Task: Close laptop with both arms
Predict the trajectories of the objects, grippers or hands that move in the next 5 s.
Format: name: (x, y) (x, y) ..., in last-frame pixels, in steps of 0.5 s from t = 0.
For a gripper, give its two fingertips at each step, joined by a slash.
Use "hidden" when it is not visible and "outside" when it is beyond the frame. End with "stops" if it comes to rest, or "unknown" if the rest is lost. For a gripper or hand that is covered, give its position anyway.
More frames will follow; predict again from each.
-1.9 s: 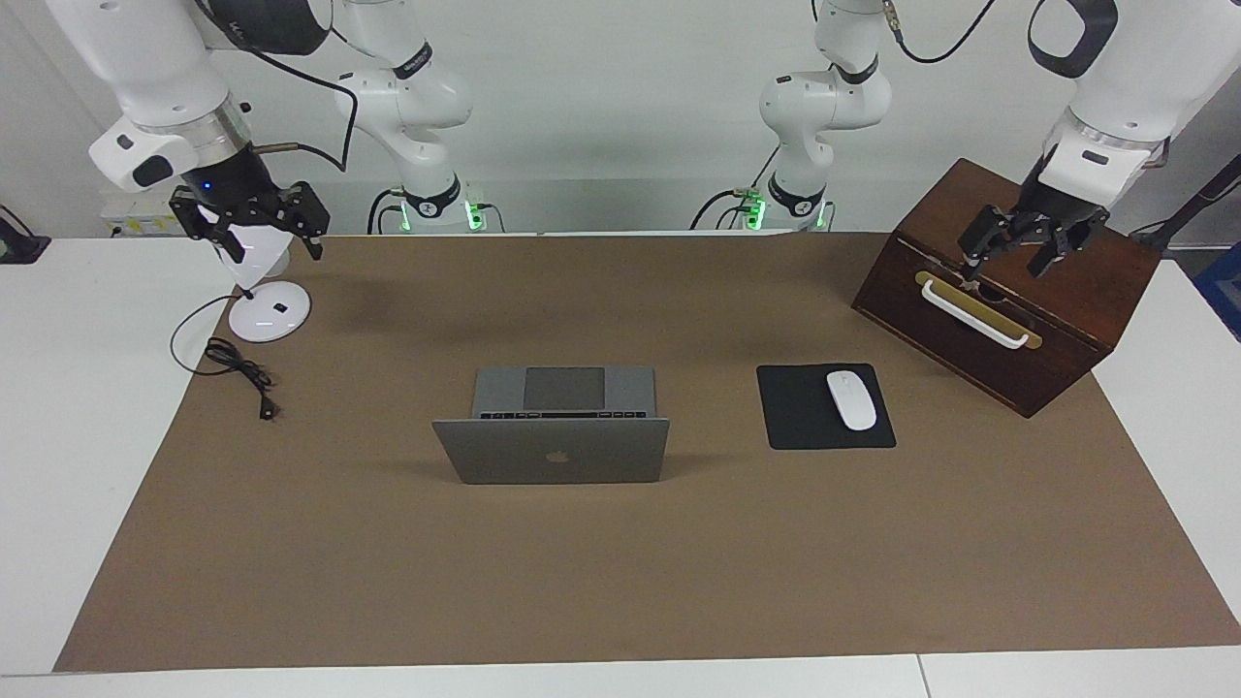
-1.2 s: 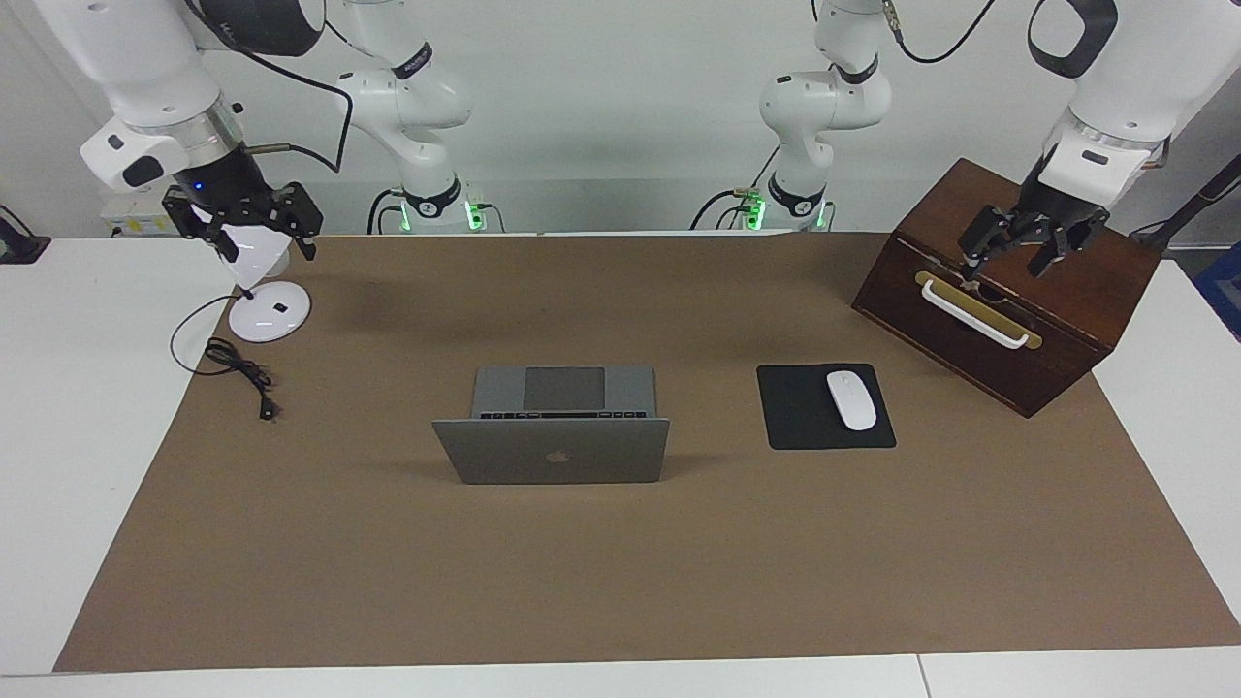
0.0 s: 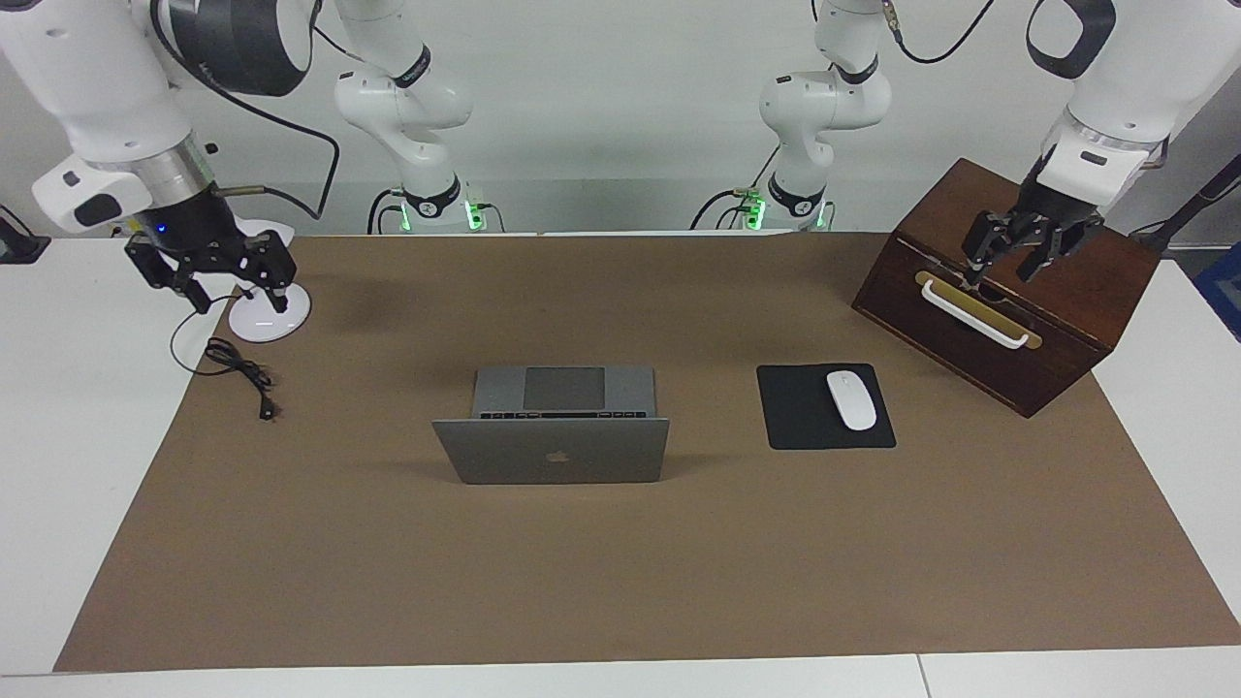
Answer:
robot's left gripper: (973, 278)/(1027, 273) (1007, 294)/(1008, 293) (955, 313)/(955, 313) (845, 332)/(846, 332) (758, 321)/(759, 322) (689, 342)/(690, 342) (661, 361)/(662, 361) (653, 378)/(654, 378) stops
robot's right gripper: (208, 303)/(280, 303) (254, 432)/(273, 431) (359, 483)/(359, 483) (465, 480)/(465, 480) (515, 474)/(515, 474) (541, 455)/(542, 455) (548, 451)/(549, 451) (542, 451)/(543, 451) (530, 448)/(531, 448) (536, 427)/(536, 427) (513, 422)/(513, 422)

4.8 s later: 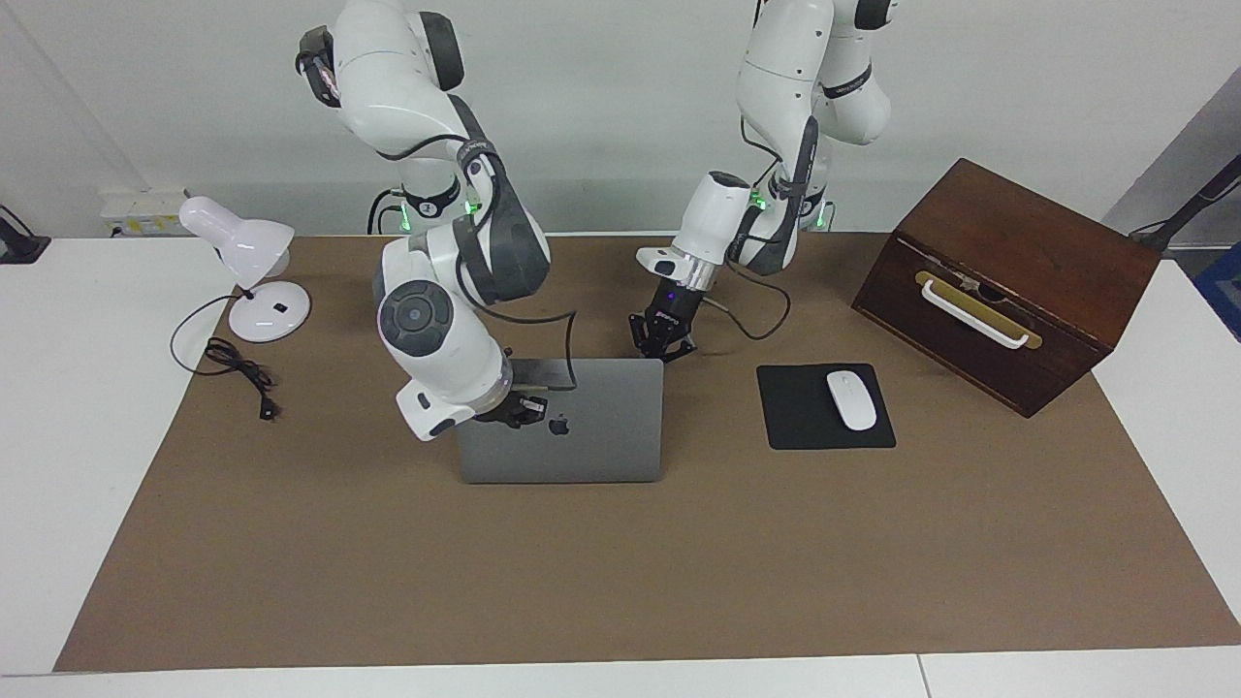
robot's left gripper: (644, 378)/(644, 378) (644, 378)/(644, 378) (643, 378)/(644, 378) (643, 378)/(644, 378) (643, 378)/(644, 378) (646, 379)/(646, 379) (654, 370)/(655, 370) (667, 336)/(668, 336) (698, 308)/(699, 308) (752, 277)/(752, 277) (806, 265)/(845, 276)
robot's right gripper: (516, 423)/(516, 423) (514, 423)/(514, 423) (510, 433)/(511, 433) (507, 438)/(508, 438) (439, 515)/(439, 515) (202, 501)/(245, 494) (219, 345)/(302, 341) (216, 287)/(297, 288) (226, 284)/(303, 285) (218, 276)/(299, 270) (220, 267)/(298, 263)

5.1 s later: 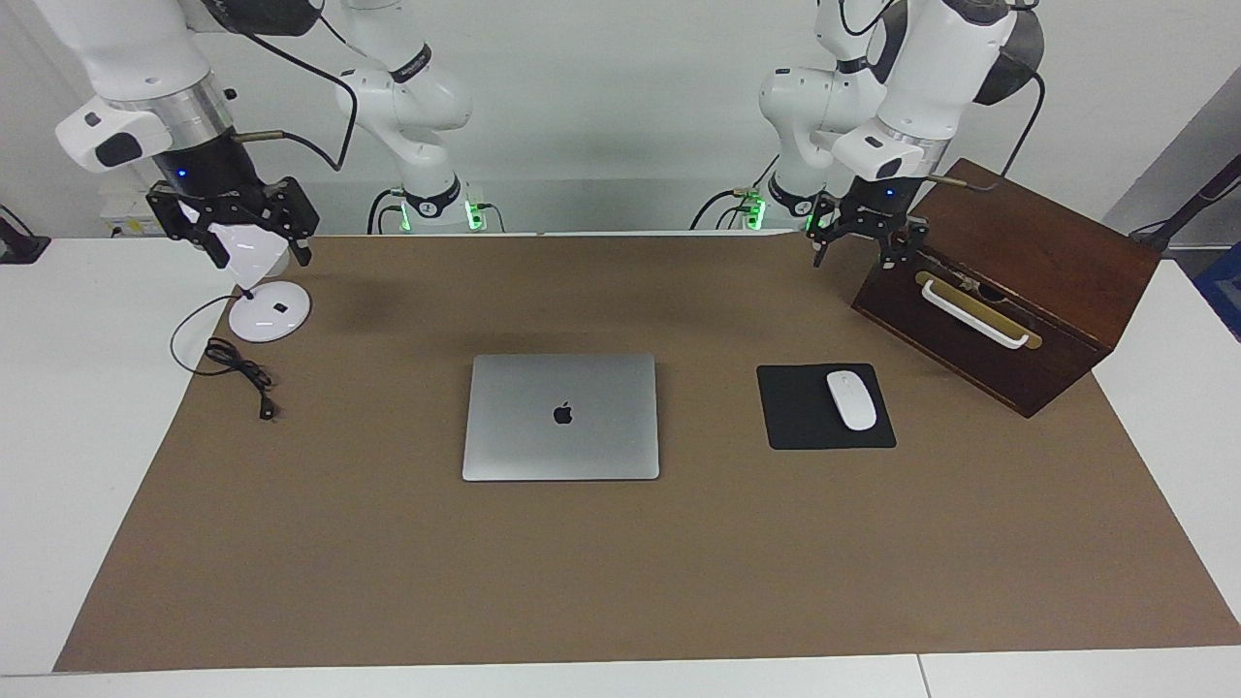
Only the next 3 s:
robot's left gripper: (822, 265)/(872, 277) (908, 263)/(971, 268) (946, 250)/(1011, 253) (975, 253)/(1041, 252) (985, 263)/(1052, 259) (985, 271)/(1051, 267) (983, 274)/(1049, 270)

